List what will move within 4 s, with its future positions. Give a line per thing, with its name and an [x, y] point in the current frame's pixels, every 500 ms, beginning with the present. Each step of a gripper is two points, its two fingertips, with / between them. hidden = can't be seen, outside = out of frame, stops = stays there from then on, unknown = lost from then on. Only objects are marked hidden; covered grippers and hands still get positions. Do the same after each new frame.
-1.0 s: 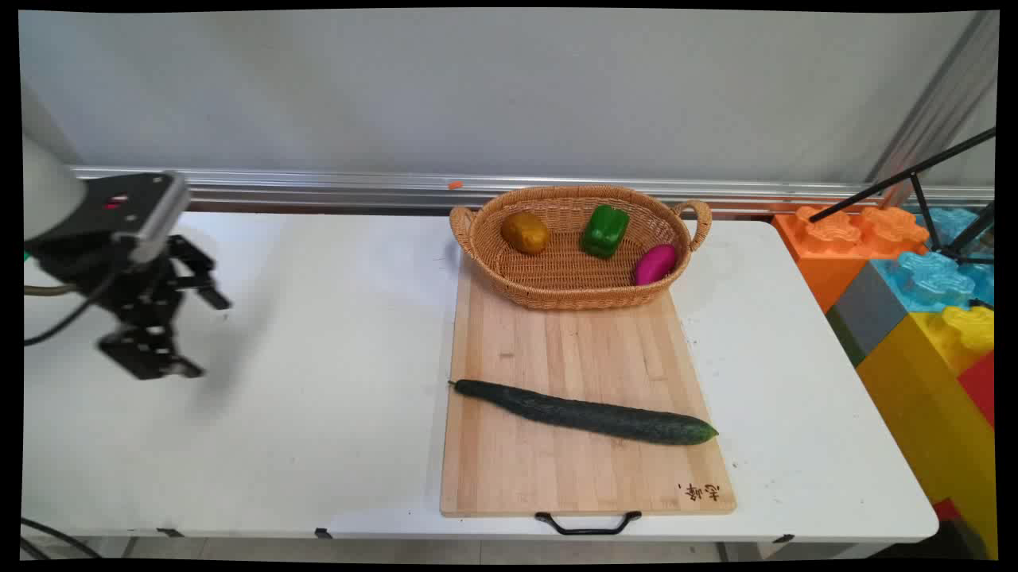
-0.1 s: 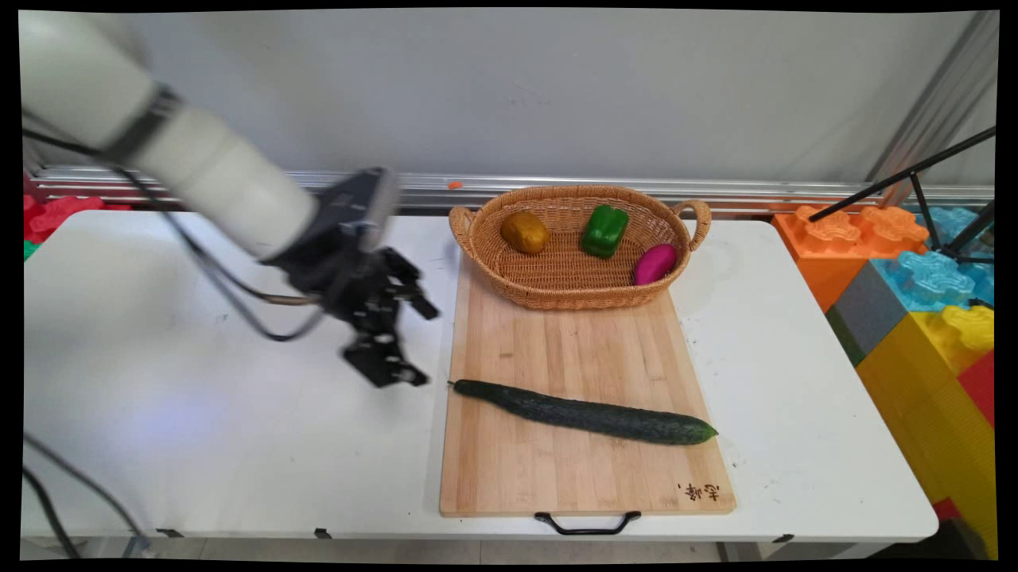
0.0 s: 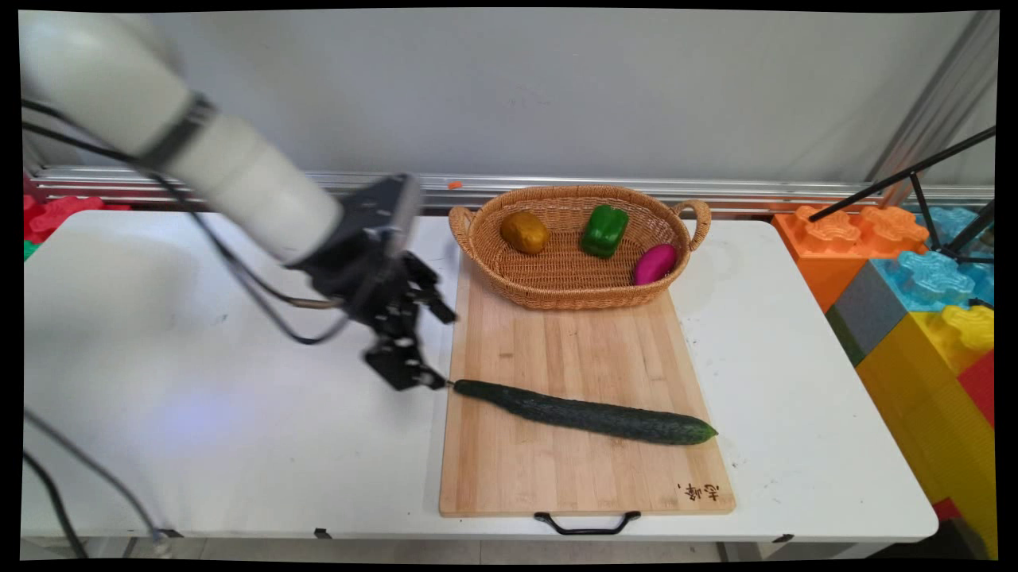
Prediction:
long dark green cucumber: [589, 416] [589, 416] [588, 416] [587, 415] [608, 383] [644, 301] [643, 175] [597, 177] [594, 212]
black robot gripper: [442, 384]/[453, 319] [505, 408]/[517, 348] [537, 426]/[546, 369] [547, 425]/[550, 387] [572, 397]/[569, 369] [607, 325]/[600, 298] [616, 207]/[609, 182] [583, 204]/[575, 181] [586, 228]/[579, 209]

